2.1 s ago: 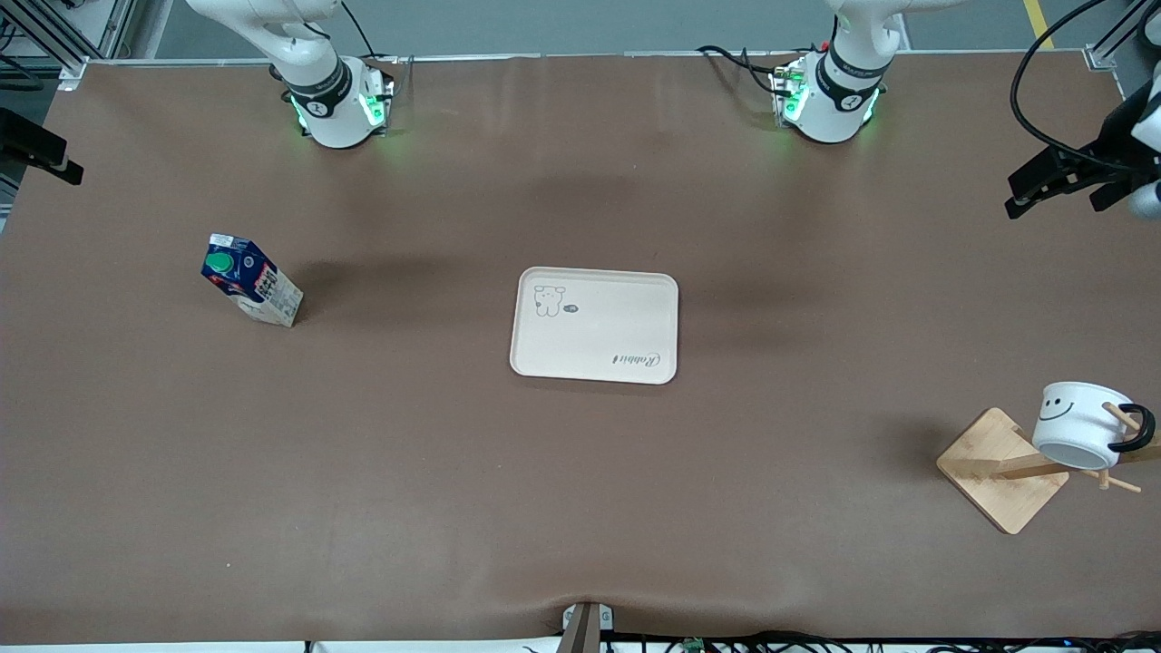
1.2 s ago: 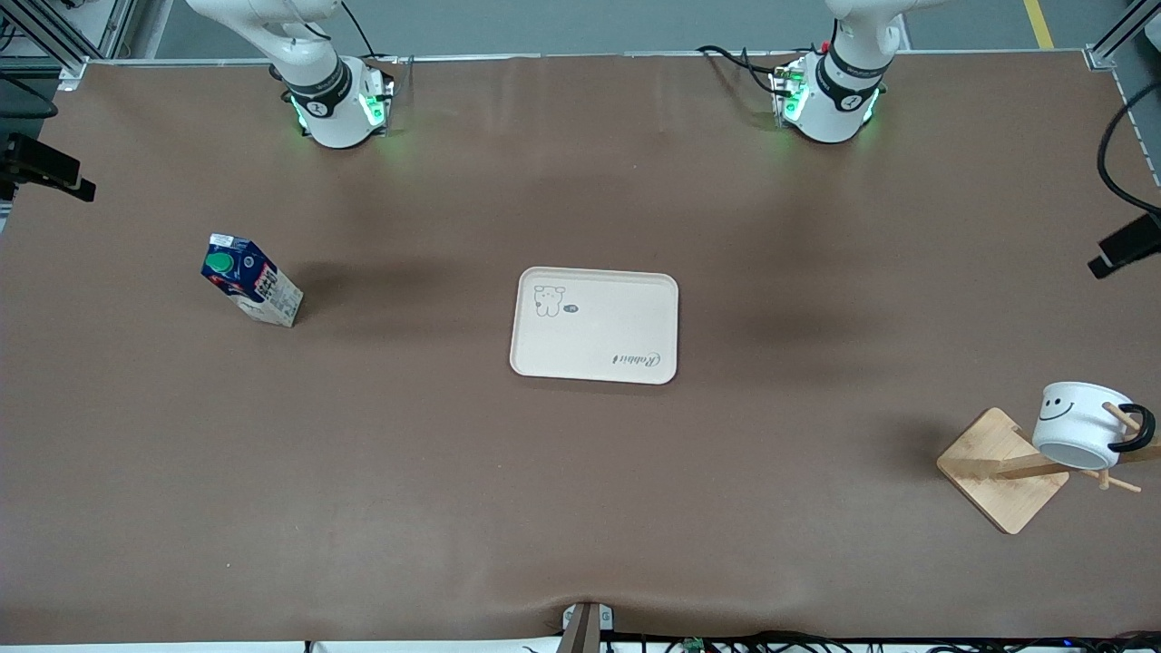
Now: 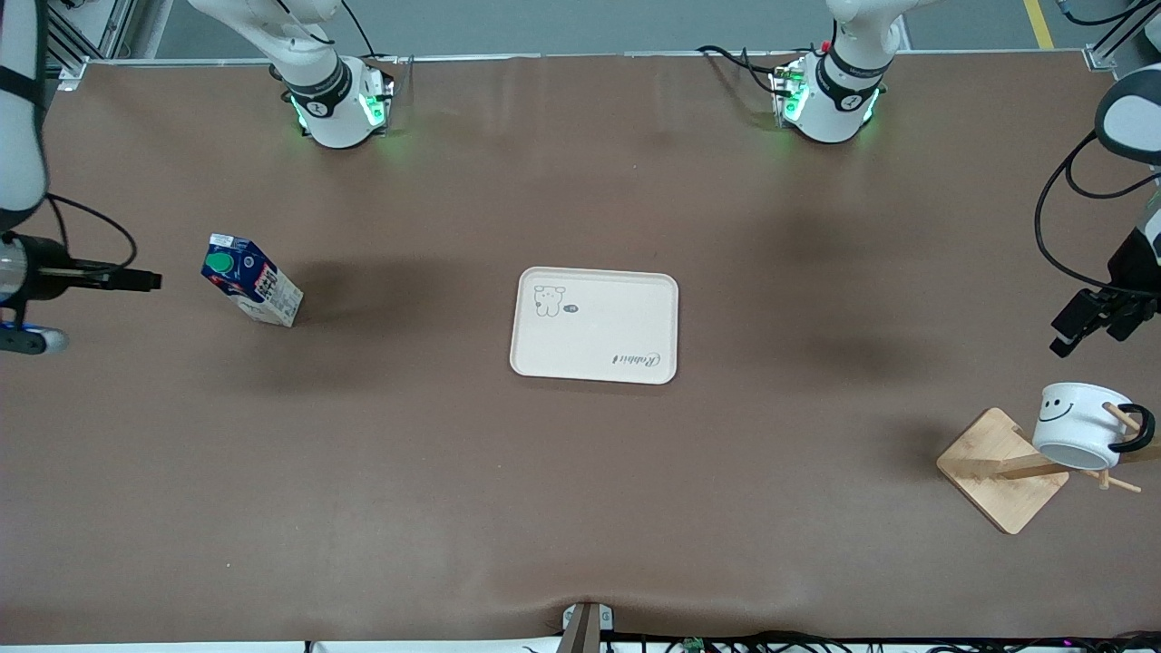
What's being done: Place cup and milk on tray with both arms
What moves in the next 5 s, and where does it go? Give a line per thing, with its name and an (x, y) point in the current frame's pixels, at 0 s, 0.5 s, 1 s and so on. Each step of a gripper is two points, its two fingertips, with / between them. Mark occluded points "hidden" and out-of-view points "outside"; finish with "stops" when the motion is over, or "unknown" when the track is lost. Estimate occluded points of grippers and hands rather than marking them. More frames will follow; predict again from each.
blue and white milk carton: (252, 281) (252, 281) (252, 281) (252, 281) (252, 278) (245, 266) (307, 267) (421, 278) (508, 292) (545, 302) (546, 301)
white smiley mug: (1088, 424) (1088, 424) (1088, 432) (1088, 434) (1088, 435) (1086, 438) (1082, 437) (1077, 432) (1062, 427) (1018, 418) (936, 402)
robot's left gripper: (1060, 353)/(1112, 338) (1052, 391)/(1107, 378) (1034, 420)/(1085, 410) (1033, 422)/(1076, 416) (1034, 421)/(1063, 419) (1031, 423)/(1043, 423) (1031, 424)/(1039, 424) (1031, 419)/(1038, 419) (1018, 406)/(1025, 407) (982, 400)/(990, 401) (926, 387)/(933, 387)
robot's right gripper: (96, 271)/(155, 280) (173, 254)/(224, 263) (191, 249)/(241, 258) (208, 253)/(253, 261) (215, 249)/(248, 255) (197, 238)/(230, 243) (238, 228)/(273, 229) (399, 231)/(435, 236) (494, 271)/(528, 275) (521, 284)/(553, 288) (512, 283)/(559, 288)

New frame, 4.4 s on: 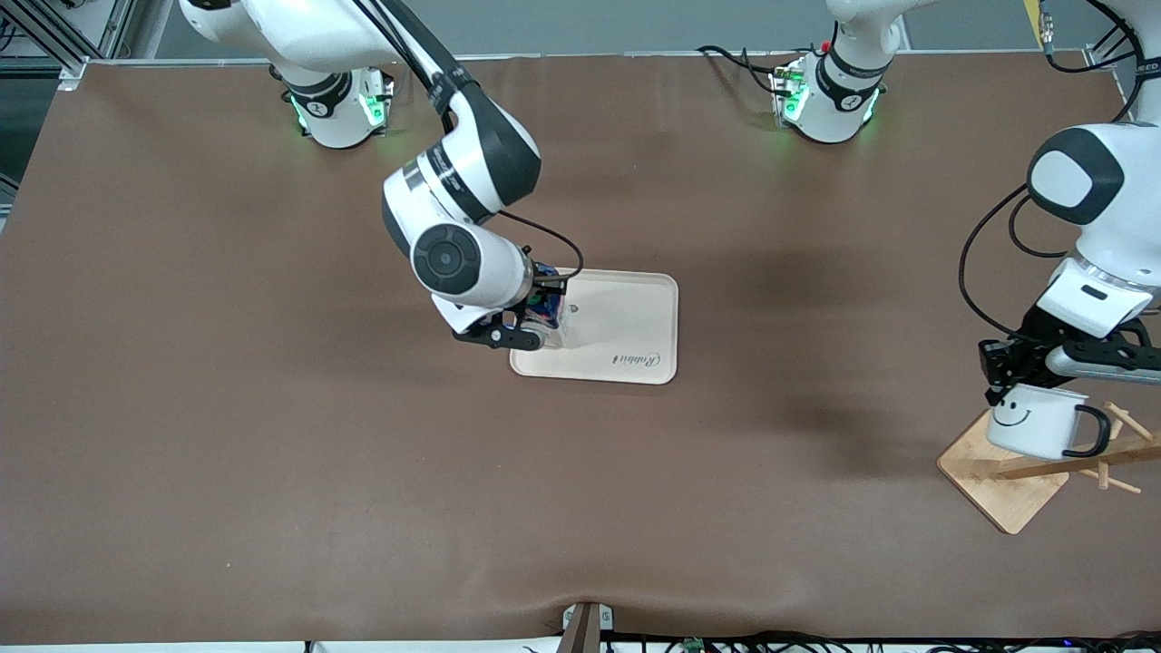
white smiley mug: (1041, 423) (959, 407) (877, 390) (775, 364) (715, 348) hidden hidden hidden hidden (655, 292) (655, 292)
robot's left gripper: (993, 402)/(1000, 402) (950, 392)/(957, 392) (850, 371)/(856, 371) (739, 335)/(745, 335) (663, 325)/(669, 324) (637, 299)/(642, 298) (629, 287)/(635, 286) (626, 288)/(633, 287) (606, 290)/(644, 285) (650, 307)/(704, 296) (797, 349)/(858, 331)
robot's right gripper: (518, 283)/(550, 287) (519, 284)/(556, 288) (482, 272)/(538, 277) (372, 260)/(432, 274) (186, 251)/(241, 279) (86, 261)/(158, 272) (52, 261)/(122, 262) (54, 245)/(126, 243) (21, 208)/(97, 206) stops

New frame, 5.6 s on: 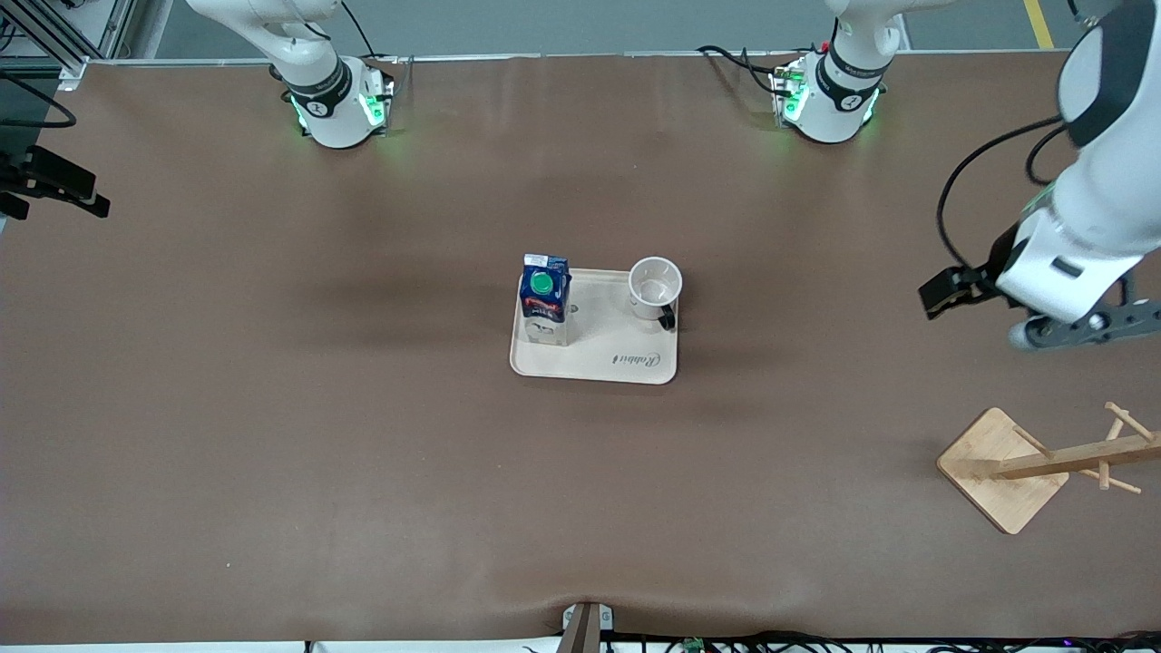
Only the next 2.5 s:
robot's left gripper: (931, 311)/(1004, 300) (976, 232)/(1061, 227) (984, 187)/(1065, 185) (973, 183)/(1051, 182) (969, 189)/(1047, 187) (972, 192)/(1050, 192)

